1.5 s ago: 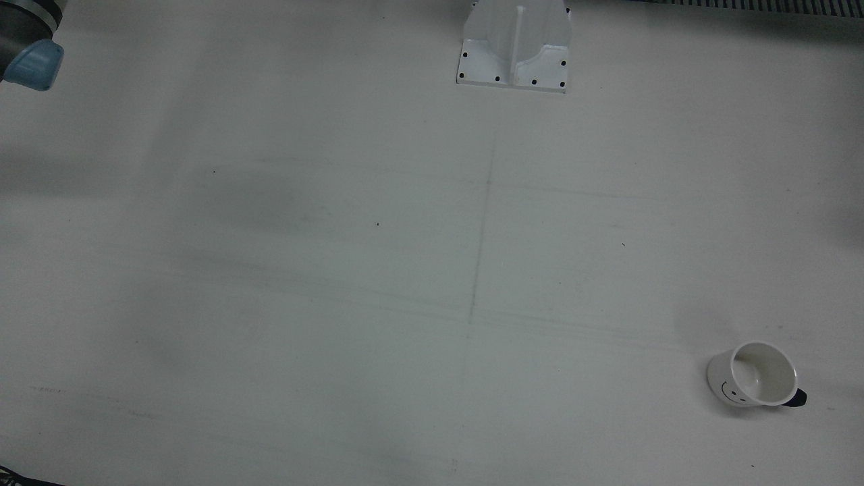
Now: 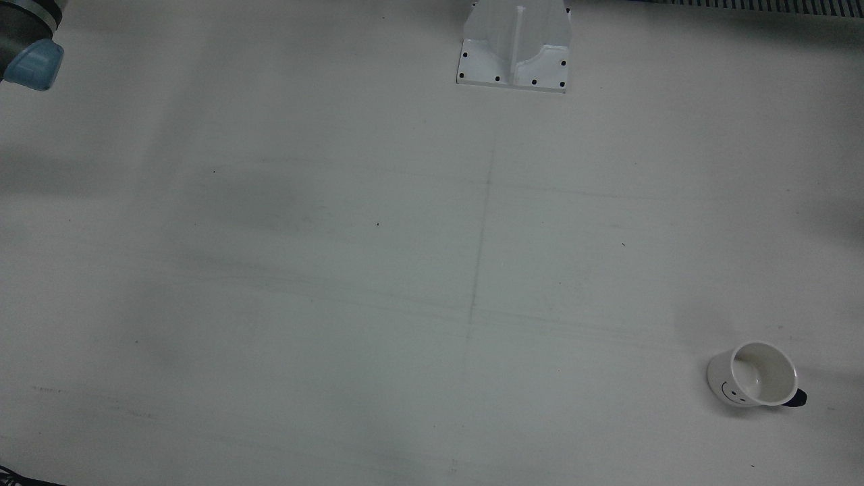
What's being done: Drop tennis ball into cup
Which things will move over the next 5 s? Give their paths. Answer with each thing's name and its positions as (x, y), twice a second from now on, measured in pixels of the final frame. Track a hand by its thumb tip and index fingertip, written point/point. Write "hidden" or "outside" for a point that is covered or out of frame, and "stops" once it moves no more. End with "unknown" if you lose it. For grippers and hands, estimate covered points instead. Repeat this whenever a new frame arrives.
yellow tennis ball: hidden hidden hidden hidden (817, 342) (807, 345) (788, 352) (770, 360) (756, 364) (747, 367) (741, 369)
five-fingered robot hand: outside outside outside outside (765, 294)/(778, 344) (761, 295)/(771, 348) (752, 296)/(758, 356) (743, 298)/(745, 364) (738, 298)/(738, 369) outside outside

